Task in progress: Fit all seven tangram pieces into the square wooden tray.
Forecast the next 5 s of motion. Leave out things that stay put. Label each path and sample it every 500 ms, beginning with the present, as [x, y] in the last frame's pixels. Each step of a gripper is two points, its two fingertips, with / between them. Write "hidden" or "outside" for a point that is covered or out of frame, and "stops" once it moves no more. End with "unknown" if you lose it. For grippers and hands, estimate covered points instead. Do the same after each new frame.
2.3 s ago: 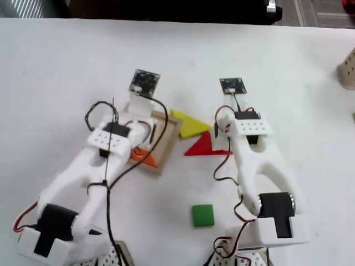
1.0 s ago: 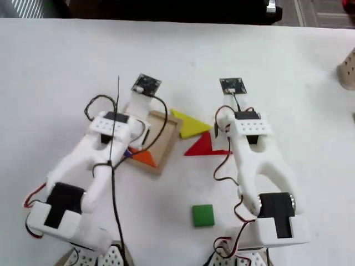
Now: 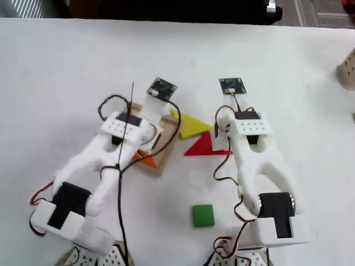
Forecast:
left gripper: [141, 135]/[145, 137] [135, 142]/[140, 144] [139, 139]/[143, 140] [135, 137]/[139, 139] [128, 131]/[132, 133] [124, 132]/[128, 133] [123, 133]/[127, 134] [116, 125]/[121, 126] [101, 117]/[106, 117] stops
right gripper: [231, 141]/[226, 141] [231, 141]/[226, 141] [231, 141]/[226, 141] [231, 141]/[226, 141] [231, 141]/[226, 141] [228, 143]/[223, 144] [227, 167]/[218, 176] [223, 193]/[219, 210] [207, 203]/[203, 226] [209, 203]/[203, 220] [210, 201]/[203, 214]

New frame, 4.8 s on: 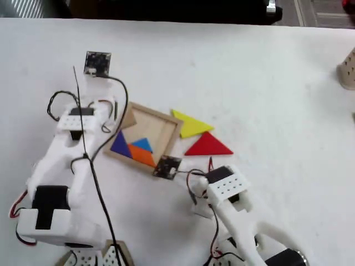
left gripper: [101, 117]/[105, 117] [101, 117]/[105, 117] [97, 116]/[101, 116] [84, 113]/[89, 113] [73, 111]/[78, 110] [71, 107]/[75, 106] [74, 106]/[79, 106] [102, 115]/[106, 115] [131, 125]/[136, 125] [148, 132]/[152, 132] [141, 132]/[145, 132]
right gripper: [210, 203]/[204, 217] [210, 196]/[203, 209] [205, 176]/[197, 188] [180, 142]/[168, 151] [152, 126]/[139, 133] [154, 122]/[140, 129] [162, 119]/[148, 125] [193, 125]/[182, 129] [213, 128]/[204, 130] [215, 125]/[207, 127] [215, 125]/[207, 127]

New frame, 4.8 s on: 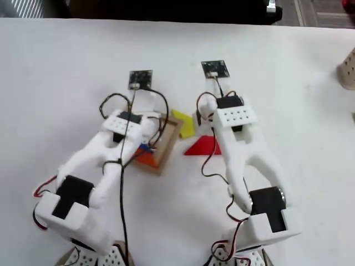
square wooden tray: [144, 137] [140, 138] [139, 139] [138, 139] [138, 139] stops
small blue triangle: [143, 145] [139, 145] [139, 145] hidden hidden [135, 146] stops
orange parallelogram: [143, 156] [140, 156] [140, 156] [139, 157] [138, 158] [137, 158] stops
left gripper: [144, 132]/[149, 132] [137, 131]/[141, 131] [136, 131]/[141, 132] [136, 135]/[141, 136] [136, 140]/[140, 141] [126, 137]/[130, 138] [112, 131]/[116, 131] [100, 124]/[104, 124] [90, 118]/[94, 118] [93, 118]/[97, 117] [124, 123]/[128, 124]
right gripper: [215, 125]/[207, 127] [215, 125]/[207, 127] [215, 125]/[207, 127] [215, 125]/[207, 127] [215, 125]/[207, 127] [215, 125]/[207, 127] [207, 128]/[199, 130] [193, 132]/[186, 134] [184, 133]/[177, 137] [196, 127]/[190, 130] [219, 122]/[212, 123]

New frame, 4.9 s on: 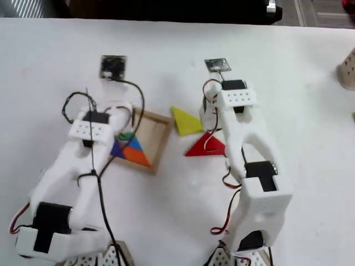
square wooden tray: [135, 139] [135, 139] [135, 139] [135, 139] [135, 139] [132, 142] [131, 143] stops
green square: [124, 132] hidden hidden [124, 132] [123, 133] [120, 137] [118, 139] stops
large yellow triangle: [187, 123] [187, 123] hidden hidden hidden [188, 115] stops
purple triangle: [113, 147] hidden hidden [113, 147] [113, 147] hidden hidden hidden hidden hidden [110, 158]
small brown triangle: hidden hidden hidden [121, 118] [119, 119] [113, 124] [111, 127] stops
left gripper: [117, 121]/[121, 122] [151, 129]/[155, 130] [175, 125]/[187, 125] [189, 121]/[205, 120] [183, 117]/[200, 116] [175, 115]/[198, 112] [175, 116]/[208, 111] [175, 120]/[204, 117] [176, 119]/[203, 117] [179, 111]/[206, 108] [190, 107]/[205, 109]
right gripper: [217, 122]/[210, 124] [228, 120]/[221, 121] [229, 118]/[222, 119] [229, 117]/[222, 117] [229, 117]/[222, 117] [229, 117]/[222, 117] [229, 117]/[222, 118] [226, 118]/[219, 119] stops

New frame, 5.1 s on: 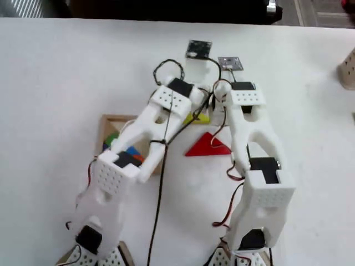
square wooden tray: [130, 144] [130, 144] [130, 144] [130, 144] [130, 144] [128, 144] [120, 145] [111, 147] stops
green square: [116, 141] [116, 141] [116, 141] [116, 141] hidden [114, 141] [111, 141] hidden [97, 146] stops
large yellow triangle: [190, 115] [190, 114] [180, 132] [174, 145] stops
orange parallelogram: [135, 161] hidden [135, 161] [135, 161] [135, 161] hidden [126, 161] [119, 161] [118, 162] [118, 162] hidden
purple triangle: [110, 158] [110, 158] [110, 158] [110, 158] [110, 158] hidden hidden [94, 165] stops
small brown triangle: [109, 129] [109, 129] [109, 129] [109, 129] [109, 129] [107, 129] [98, 132] [88, 137] stops
left gripper: [192, 106]/[205, 109] [192, 115]/[198, 117] [185, 124]/[190, 125] [181, 129]/[186, 130] [176, 133]/[181, 135] [167, 145]/[171, 146] [152, 142]/[156, 142] [151, 142]/[156, 143] [162, 148]/[179, 147] [159, 149]/[195, 146] [159, 148]/[192, 146]

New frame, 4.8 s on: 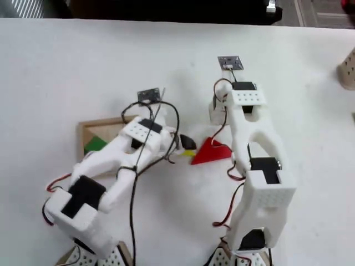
large yellow triangle: [172, 145] [171, 147] [169, 148] [168, 150] [167, 154] [167, 155] [168, 157] [169, 158] stops
left gripper: [160, 150]/[195, 147] [159, 147]/[187, 144] [158, 144]/[178, 142] [157, 141]/[171, 140] [159, 141]/[169, 141] [160, 141]/[168, 141] [156, 147]/[176, 148] [152, 154]/[184, 154] [155, 152]/[181, 153] [156, 154]/[186, 157] [156, 156]/[185, 160]
right gripper: [225, 120]/[218, 120] [225, 120]/[218, 120] [225, 120]/[218, 120] [225, 120]/[218, 120] [225, 120]/[218, 120] [225, 120]/[218, 120] [225, 125]/[219, 126] [234, 130]/[227, 130] [247, 147]/[240, 146] [252, 154]/[246, 153] [252, 154]/[246, 154]

